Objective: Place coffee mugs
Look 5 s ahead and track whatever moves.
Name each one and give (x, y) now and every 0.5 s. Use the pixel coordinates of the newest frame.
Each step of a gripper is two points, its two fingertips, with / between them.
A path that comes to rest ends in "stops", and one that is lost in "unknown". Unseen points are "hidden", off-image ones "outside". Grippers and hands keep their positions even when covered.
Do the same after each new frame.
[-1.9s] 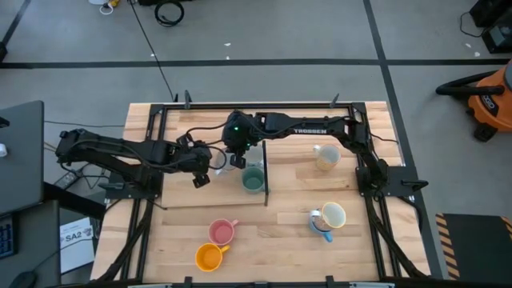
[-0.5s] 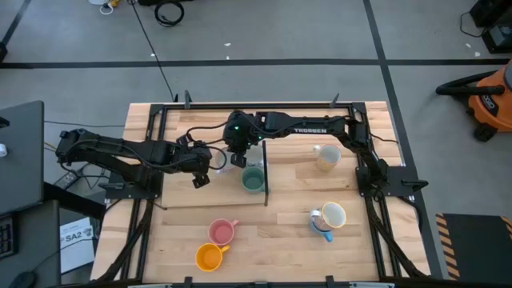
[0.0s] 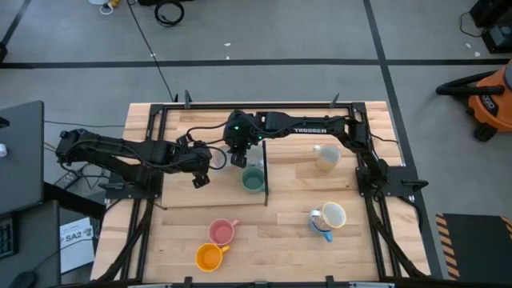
robot's left gripper: (205, 156)/(207, 163) (205, 156)/(207, 163) (205, 157)/(208, 164) (208, 159)/(211, 166) (211, 159)/(214, 166) (213, 158)/(216, 165) (219, 163)/(221, 170) (226, 168)/(228, 175) (217, 165)/(219, 172) (212, 172)/(214, 179) (213, 180)/(214, 187)
robot's right gripper: (228, 153)/(229, 147) (228, 152)/(229, 146) (231, 146)/(233, 140) (256, 148)/(257, 141) (285, 145)/(286, 138) (302, 147)/(303, 141) (301, 147)/(303, 141) (301, 147)/(302, 141) (303, 148)/(304, 142) (325, 145)/(328, 139) (337, 147)/(341, 142)

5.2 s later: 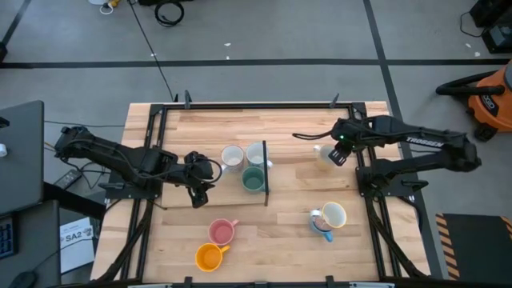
white mug with yellow pattern: (327, 158) (327, 158) (326, 158) (320, 156) (306, 148) (288, 136) (263, 154) (253, 160) (244, 164) (233, 172) (229, 176)
robot's left gripper: (213, 179)/(215, 186) (214, 179)/(215, 186) (214, 179)/(215, 186) (216, 179)/(217, 186) (233, 175)/(234, 183) (243, 154)/(244, 163) (243, 145)/(245, 153) (243, 145)/(245, 154) (222, 144)/(224, 152) (208, 150)/(210, 157) (210, 164)/(210, 171)
robot's right gripper: (336, 148)/(341, 143) (333, 147)/(338, 142) (330, 154)/(334, 150) (325, 152)/(326, 151) (311, 138)/(312, 137) (291, 128)/(291, 126) (262, 145)/(263, 144) (256, 150)/(256, 148) (245, 152)/(245, 150) (228, 165)/(228, 163) (226, 167)/(226, 165)

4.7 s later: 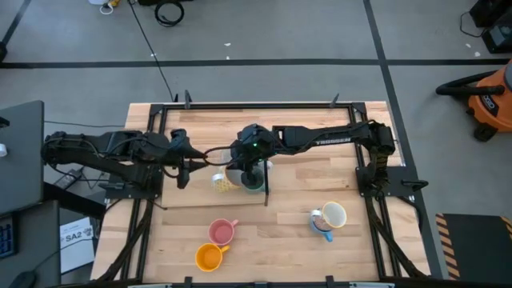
white mug with yellow pattern: (229, 176) (230, 176) (229, 176) (229, 176) (229, 176) (229, 176) (228, 176) (218, 168) (206, 157) (201, 152) (206, 153)
robot's left gripper: (208, 157)/(209, 165) (214, 168)/(214, 176) (220, 171)/(221, 179) (220, 170)/(221, 178) (220, 171)/(221, 177) (220, 172)/(221, 176) (220, 172)/(220, 176) (215, 169)/(216, 173) (197, 155)/(198, 159) (194, 148)/(197, 151) (199, 150)/(202, 153)
robot's right gripper: (227, 168)/(227, 166) (226, 167)/(226, 165) (227, 168)/(227, 166) (228, 168)/(228, 166) (228, 168)/(228, 166) (228, 168)/(228, 166) (227, 170)/(228, 165) (230, 164)/(230, 156) (244, 137)/(244, 128) (249, 132)/(250, 124) (249, 132)/(250, 124)

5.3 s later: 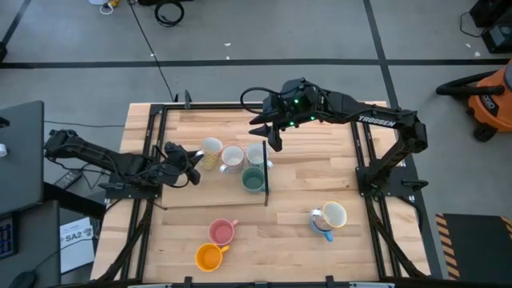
robot's left gripper: (200, 152)/(203, 154) (201, 155)/(203, 158) (202, 162)/(204, 165) (200, 168)/(202, 171) (201, 169)/(202, 172) (200, 169)/(201, 172) (199, 167)/(202, 174) (196, 166)/(200, 173) (205, 173)/(206, 180) (207, 214)/(211, 220) (198, 239)/(206, 240)
robot's right gripper: (249, 132)/(250, 124) (249, 133)/(250, 124) (249, 133)/(249, 124) (249, 133)/(249, 124) (249, 133)/(249, 124) (249, 133)/(249, 124) (249, 133)/(249, 124) (249, 133)/(249, 124) (257, 142)/(258, 134) (262, 150)/(261, 142) (261, 150)/(261, 142)

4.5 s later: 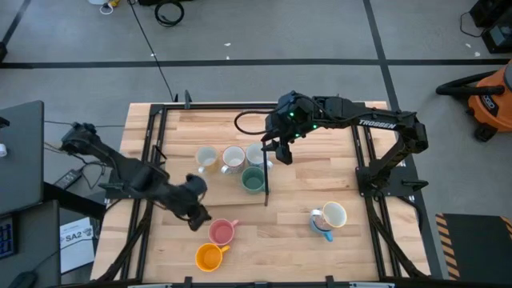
pink mug: (222, 232) (222, 232) (222, 232) (222, 232) (224, 232) (225, 222) (226, 208) (227, 195) (228, 188) stops
robot's left gripper: (207, 214)/(211, 220) (198, 239)/(206, 240) (206, 233)/(215, 233) (206, 235)/(215, 235) (211, 232)/(214, 233) (216, 222)/(217, 222) (220, 202)/(221, 203) (221, 182)/(222, 183) stops

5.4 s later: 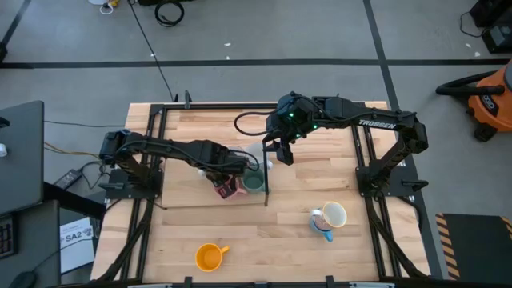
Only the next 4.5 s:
robot's left gripper: (219, 176)/(221, 179) (218, 175)/(222, 181) (217, 174)/(220, 179) (211, 184)/(215, 190) (194, 221)/(200, 225) (189, 251)/(196, 252) (190, 255)/(197, 256) (196, 255)/(202, 257) (200, 253)/(202, 253) (196, 241)/(197, 243)
robot's right gripper: (263, 151)/(263, 143) (263, 151)/(263, 143) (263, 151)/(263, 143) (263, 151)/(263, 143) (263, 151)/(263, 143) (263, 151)/(263, 143) (263, 151)/(263, 143) (284, 145)/(284, 136) (316, 159)/(316, 150) (321, 168)/(320, 160)

